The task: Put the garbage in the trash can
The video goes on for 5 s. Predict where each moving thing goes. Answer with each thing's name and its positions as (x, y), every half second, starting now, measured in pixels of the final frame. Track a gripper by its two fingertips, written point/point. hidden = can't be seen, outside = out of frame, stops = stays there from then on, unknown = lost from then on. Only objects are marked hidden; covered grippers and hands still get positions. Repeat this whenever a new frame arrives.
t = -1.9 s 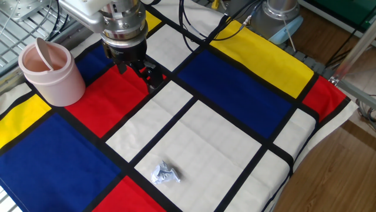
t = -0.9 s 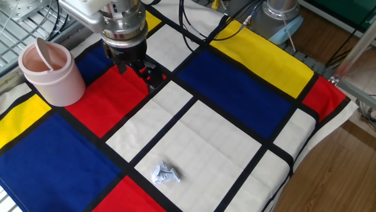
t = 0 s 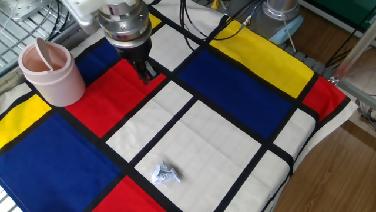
gripper: (146, 78)/(145, 77) (147, 79)/(147, 78) (148, 81)/(148, 81) (148, 82)/(148, 82) (149, 92)/(149, 91) (150, 114)/(150, 114) (151, 130)/(151, 130) (156, 136)/(155, 136) (157, 137)/(157, 137) (159, 137)/(159, 136) (163, 145)/(157, 139)

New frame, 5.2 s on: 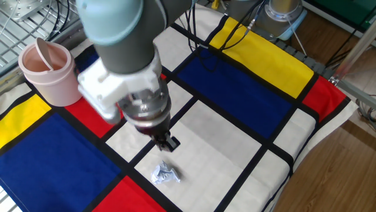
gripper: (170, 152)/(156, 138) (175, 161)/(152, 145) (175, 167)/(147, 151) (172, 172)/(143, 156) (170, 184)/(141, 169) (168, 189)/(140, 175) (168, 188)/(141, 175) (169, 185)/(144, 172) (168, 182)/(147, 170) (169, 181)/(147, 169) (175, 183)/(153, 170)

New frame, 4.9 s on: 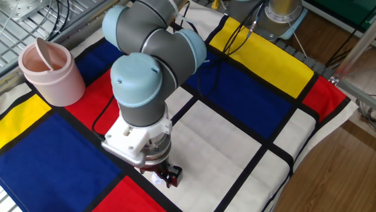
crumpled paper ball: (165, 173) (164, 172) (162, 169) (161, 167) (151, 159) (130, 134) (123, 121) (139, 136) (150, 147) (142, 138) (135, 123)
gripper: (168, 181)/(147, 169) (174, 182)/(150, 169) (177, 183)/(157, 170) (167, 175)/(162, 172) (159, 170)/(159, 170) (145, 158)/(145, 157) (125, 134)/(125, 134) (118, 120)/(117, 120) (126, 126)/(125, 126) (149, 147)/(149, 146) (138, 136)/(137, 136)

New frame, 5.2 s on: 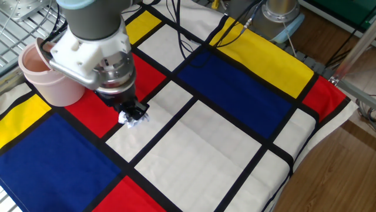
crumpled paper ball: (132, 117) (125, 117) (120, 117) (115, 110) (104, 98) (92, 86) (84, 77) (77, 72) (68, 64) (58, 57) (52, 53)
gripper: (128, 117)/(127, 116) (122, 115)/(121, 115) (116, 113)/(116, 113) (108, 104)/(108, 104) (87, 82)/(87, 82) (84, 77)/(83, 76) (77, 78)/(77, 77) (76, 76)/(76, 76) (65, 64)/(64, 64) (53, 56)/(52, 56) (45, 52)/(45, 52)

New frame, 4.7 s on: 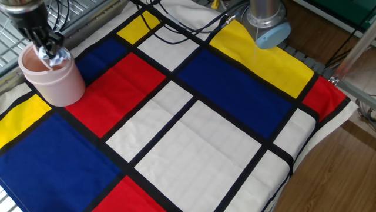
pink swing-lid trash can: (52, 74) (52, 74) (49, 76) (46, 78) (47, 78) (47, 78) (47, 78) (46, 78) stops
gripper: (49, 55)/(49, 55) (45, 53)/(45, 53) (47, 60)/(47, 60) (50, 65)/(49, 65) (53, 66)/(53, 66) (55, 57)/(55, 57) (55, 53)/(55, 53) (53, 56)/(52, 55) (48, 58)/(48, 58) (45, 62)/(45, 62) (44, 68)/(44, 68)

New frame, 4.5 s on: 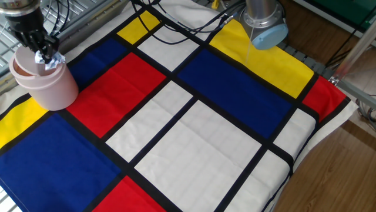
crumpled paper ball: (49, 59) (50, 59) (51, 60) (51, 60) (55, 59) (58, 59) (60, 57) stops
pink swing-lid trash can: (44, 78) (44, 79) (44, 79) (43, 79) (45, 78) (46, 78) (52, 81) stops
gripper: (46, 61)/(45, 61) (44, 68)/(43, 68) (45, 66)/(44, 66) (48, 62)/(48, 62) (52, 62)/(52, 62) (56, 63)/(53, 62) (61, 61)/(51, 59) (64, 60)/(49, 58) (61, 59)/(46, 58) (59, 56)/(43, 54) (54, 51)/(42, 49)

